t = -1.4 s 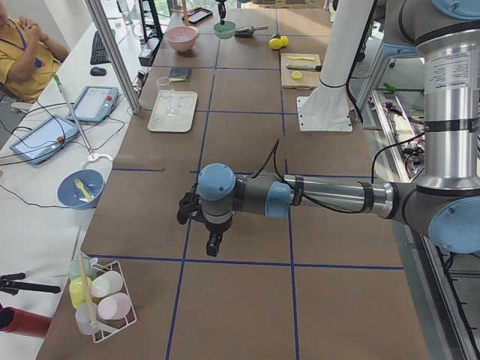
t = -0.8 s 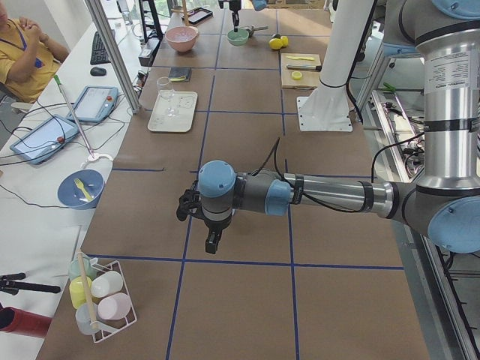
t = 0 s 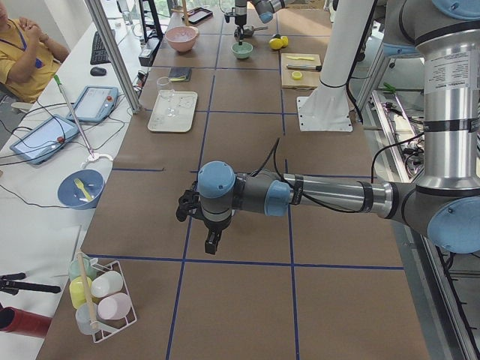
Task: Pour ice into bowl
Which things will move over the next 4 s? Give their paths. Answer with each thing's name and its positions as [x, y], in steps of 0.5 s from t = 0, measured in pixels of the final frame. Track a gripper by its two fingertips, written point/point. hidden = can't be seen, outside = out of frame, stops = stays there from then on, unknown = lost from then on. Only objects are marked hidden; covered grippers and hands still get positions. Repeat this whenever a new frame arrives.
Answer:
robot's right gripper: [240, 46]/[240, 46] [238, 45]/[237, 41] [234, 21]/[231, 15] [239, 5]/outside [239, 5]/outside [238, 7]/outside [239, 8]/[238, 2] stops

